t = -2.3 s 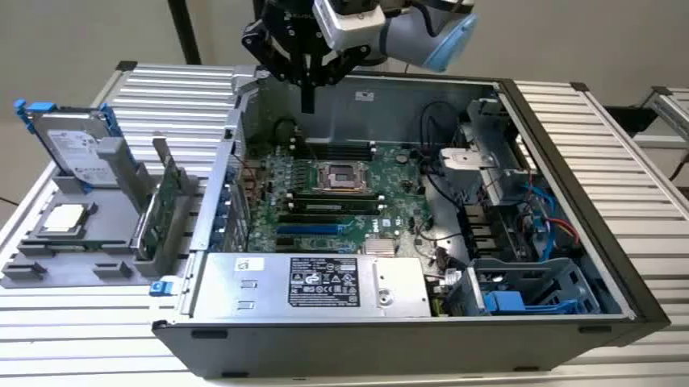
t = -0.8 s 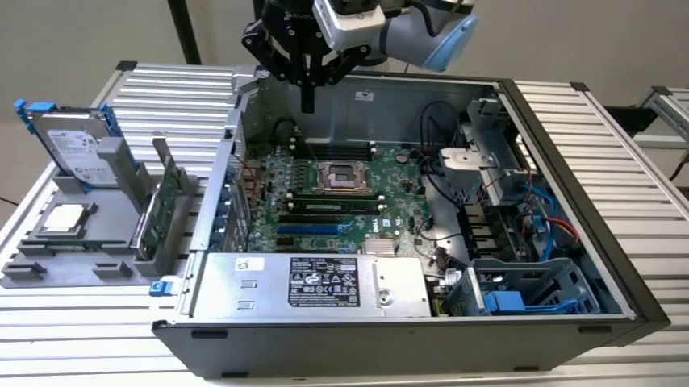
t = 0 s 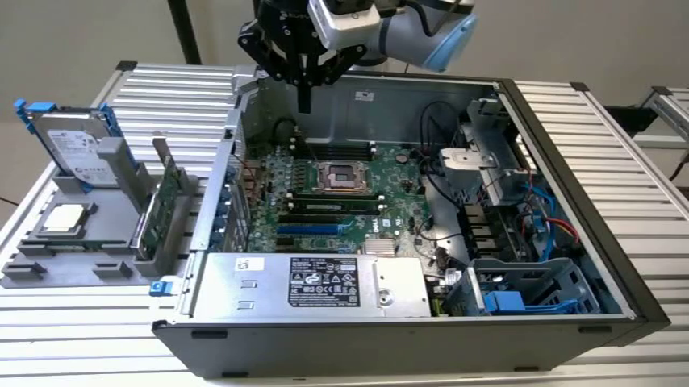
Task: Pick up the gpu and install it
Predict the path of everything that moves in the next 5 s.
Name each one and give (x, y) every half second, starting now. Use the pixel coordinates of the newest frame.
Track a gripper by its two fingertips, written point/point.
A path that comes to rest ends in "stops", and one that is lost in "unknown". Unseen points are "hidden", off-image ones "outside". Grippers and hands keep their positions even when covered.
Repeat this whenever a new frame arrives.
gripper: (305, 110)/(305, 110) (296, 109)/(296, 109) (289, 109)/(289, 109) (281, 109)/(281, 109) (272, 108)/(272, 108) (264, 108)/(264, 108) (255, 108)/(255, 108) (247, 108)/(247, 108) (238, 108)/(238, 108) (228, 107)/(228, 107) (218, 108)/(218, 108)

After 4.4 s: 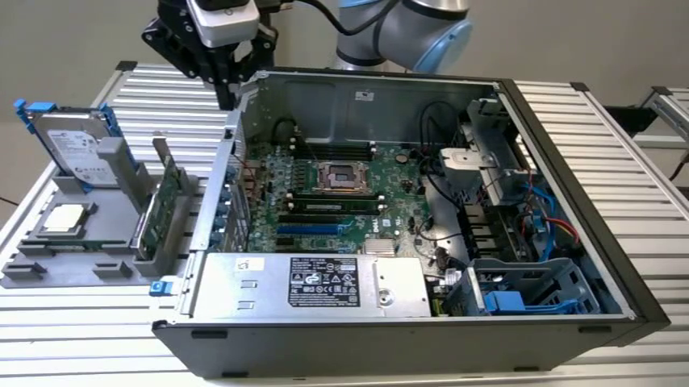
gripper: (230, 107)/(230, 107) (220, 107)/(220, 107) (210, 108)/(210, 108) (202, 109)/(202, 109) (195, 110)/(195, 110) (188, 111)/(188, 111) (182, 113)/(182, 113) (176, 115)/(176, 115) (170, 116)/(170, 116) (163, 118)/(163, 118) (156, 120)/(156, 120)

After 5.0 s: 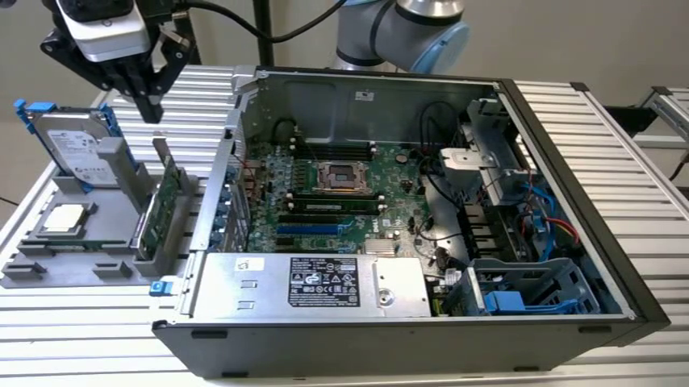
gripper: (156, 120)/(156, 120) (150, 122)/(150, 122) (143, 124)/(143, 124) (136, 126)/(136, 126) (129, 128)/(129, 128) (122, 129)/(122, 129) (117, 130)/(117, 130) (114, 130)/(114, 130) (113, 130)/(113, 130) (113, 130)/(113, 130) (151, 121)/(63, 121)

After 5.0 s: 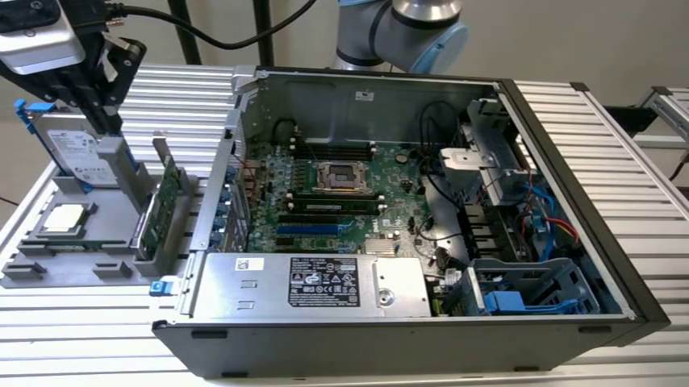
gripper: (151, 121)/(63, 121) (150, 121)/(63, 121) (150, 121)/(63, 121) (150, 122)/(63, 121) (151, 124)/(65, 121) (151, 124)/(65, 121) (152, 127)/(67, 124) (153, 130)/(69, 127) (154, 134)/(71, 131) (155, 137)/(73, 134) (157, 140)/(75, 137)

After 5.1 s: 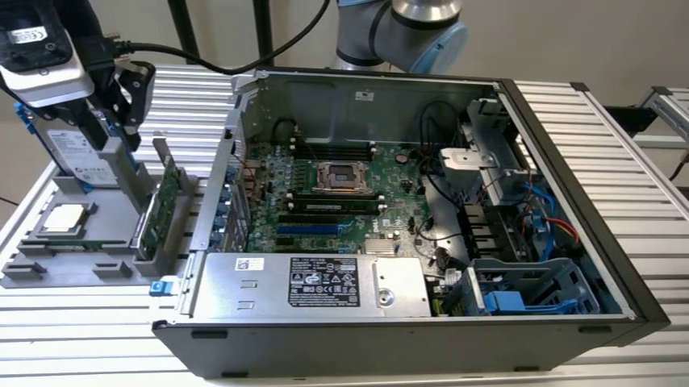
gripper: (157, 140)/(75, 137) (157, 142)/(76, 140) (158, 145)/(77, 142) (159, 147)/(78, 145) (159, 149)/(80, 147) (160, 151)/(81, 148) (161, 153)/(82, 150) (162, 155)/(83, 152) (162, 157)/(84, 154) stops

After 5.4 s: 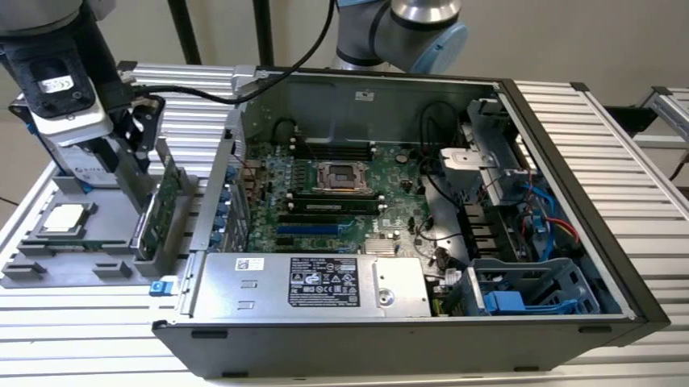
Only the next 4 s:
gripper: (165, 163)/(89, 161) (166, 167)/(90, 165) (166, 170)/(91, 168) (167, 174)/(93, 171) (168, 177)/(95, 174) (169, 181)/(97, 178) (170, 184)/(99, 181) (171, 186)/(100, 184) (172, 189)/(101, 187)

